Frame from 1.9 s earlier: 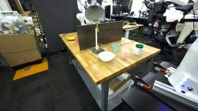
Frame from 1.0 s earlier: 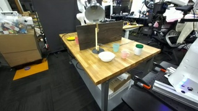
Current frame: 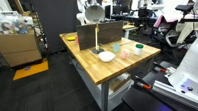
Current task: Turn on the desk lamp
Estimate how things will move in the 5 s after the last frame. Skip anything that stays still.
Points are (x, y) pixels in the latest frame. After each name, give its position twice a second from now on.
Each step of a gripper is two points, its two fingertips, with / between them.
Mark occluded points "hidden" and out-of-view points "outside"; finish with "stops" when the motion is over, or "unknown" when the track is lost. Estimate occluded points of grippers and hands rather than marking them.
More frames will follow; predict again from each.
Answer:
gripper: (145, 30)/(138, 32) (142, 29)/(135, 31) (136, 26)/(130, 30) (136, 26)/(130, 30) (132, 27)/(127, 30) (130, 27)/(124, 30) (129, 27)/(124, 31) (125, 29)/(120, 32) (122, 32)/(117, 34) (120, 34)/(116, 36) (119, 36)/(118, 36)

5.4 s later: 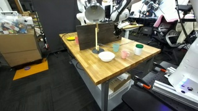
gripper: (118, 38)/(118, 38) (117, 41)/(117, 41) (116, 42)/(116, 42) (116, 43)/(116, 43) (117, 44)/(117, 44) (117, 45)/(117, 45) (116, 44)/(116, 45) (115, 44)/(115, 44) (115, 43)/(115, 43) stops

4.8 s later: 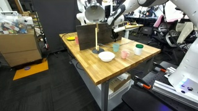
gripper: (116, 42)/(115, 42) (117, 43)/(117, 43) (117, 45)/(117, 45) (117, 46)/(117, 46) (117, 46)/(117, 46) (116, 45)/(116, 45) (116, 44)/(116, 44) (116, 44)/(116, 44) (117, 45)/(117, 45) (117, 45)/(117, 45) (116, 38)/(116, 38)

